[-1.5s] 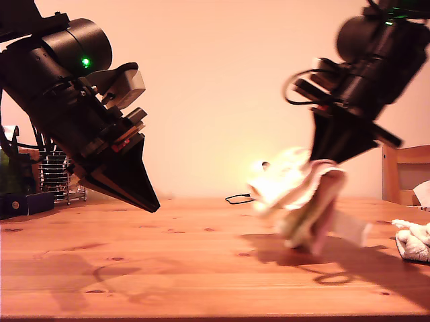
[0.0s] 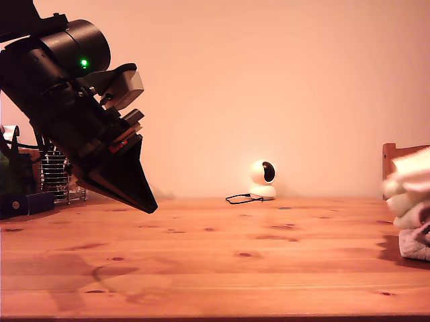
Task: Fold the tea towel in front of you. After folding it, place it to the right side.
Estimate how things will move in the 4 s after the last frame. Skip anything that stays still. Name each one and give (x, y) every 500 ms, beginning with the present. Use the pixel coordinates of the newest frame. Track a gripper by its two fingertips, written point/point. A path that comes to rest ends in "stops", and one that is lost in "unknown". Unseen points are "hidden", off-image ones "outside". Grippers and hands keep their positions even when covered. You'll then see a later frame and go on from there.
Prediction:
white tea towel: (413, 188) (422, 208) (424, 215) stops
robot's left gripper: (155, 211)/(155, 211) (155, 211)/(155, 211) (158, 209)/(159, 209) (158, 209)/(159, 209) (162, 205)/(162, 205) (191, 162)/(191, 162) (191, 86)/(191, 86) (175, 34)/(176, 33) (139, 1)/(139, 1)
robot's right gripper: outside outside outside outside outside (392, 136)/(393, 137) (288, 86)/(289, 86) (274, 25)/(275, 25) outside

